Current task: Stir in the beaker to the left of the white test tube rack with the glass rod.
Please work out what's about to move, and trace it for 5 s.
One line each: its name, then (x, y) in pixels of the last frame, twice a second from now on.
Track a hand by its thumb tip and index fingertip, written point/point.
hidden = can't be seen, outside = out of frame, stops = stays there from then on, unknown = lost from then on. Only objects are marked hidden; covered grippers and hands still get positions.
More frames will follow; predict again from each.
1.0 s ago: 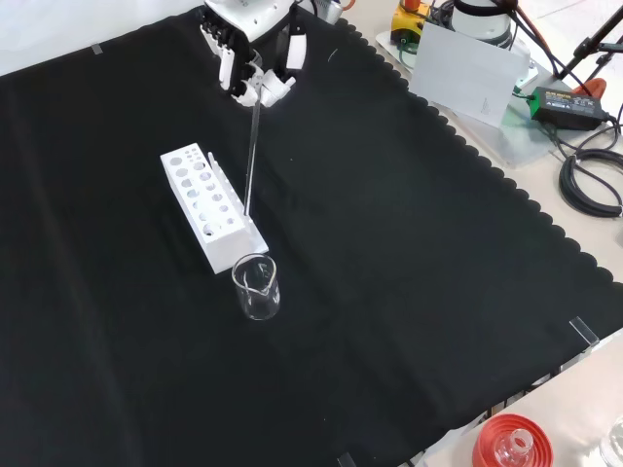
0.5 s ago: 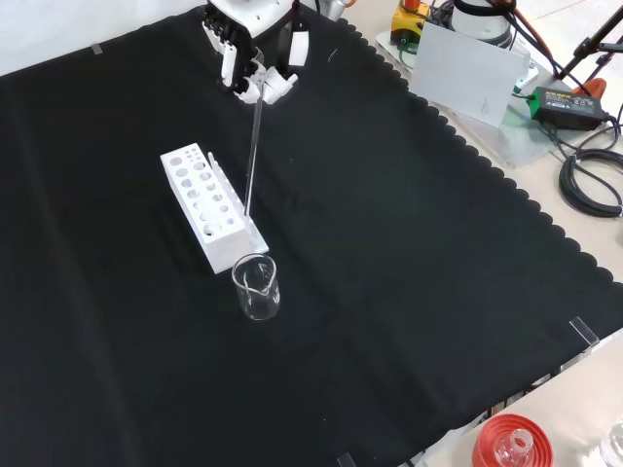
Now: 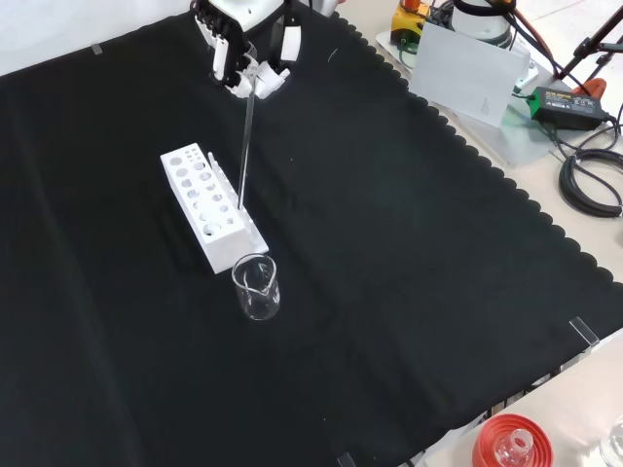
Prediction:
glass rod: (247, 141) (253, 153) (267, 178) (272, 197) (269, 207) (271, 226) (272, 237) (260, 249) (256, 245) (256, 236) (255, 228)
white robot hand: (260, 91)/(245, 91) (266, 99)/(252, 99) (279, 122)/(264, 123) (285, 143)/(270, 145) (279, 158)/(264, 161) (280, 180)/(266, 184) (279, 193)/(266, 197) (267, 205)/(253, 209) (263, 200)/(250, 204) (263, 191)/(249, 195) (262, 183)/(248, 186)

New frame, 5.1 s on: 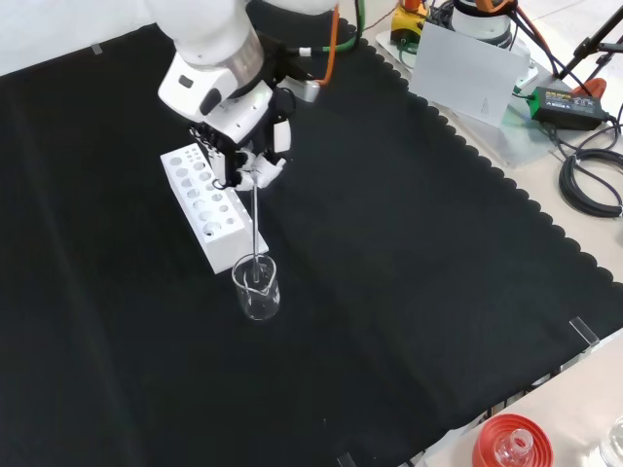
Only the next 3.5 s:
glass rod: (255, 227) (273, 239) (266, 253) (253, 255) (244, 245) (245, 237) (250, 233) (254, 232)
white robot hand: (262, 181)/(248, 184) (280, 196)/(267, 198) (274, 209)/(261, 212) (259, 212)/(245, 215) (250, 203)/(236, 205) (250, 194)/(236, 197) (258, 189)/(245, 192) (263, 188)/(249, 191)

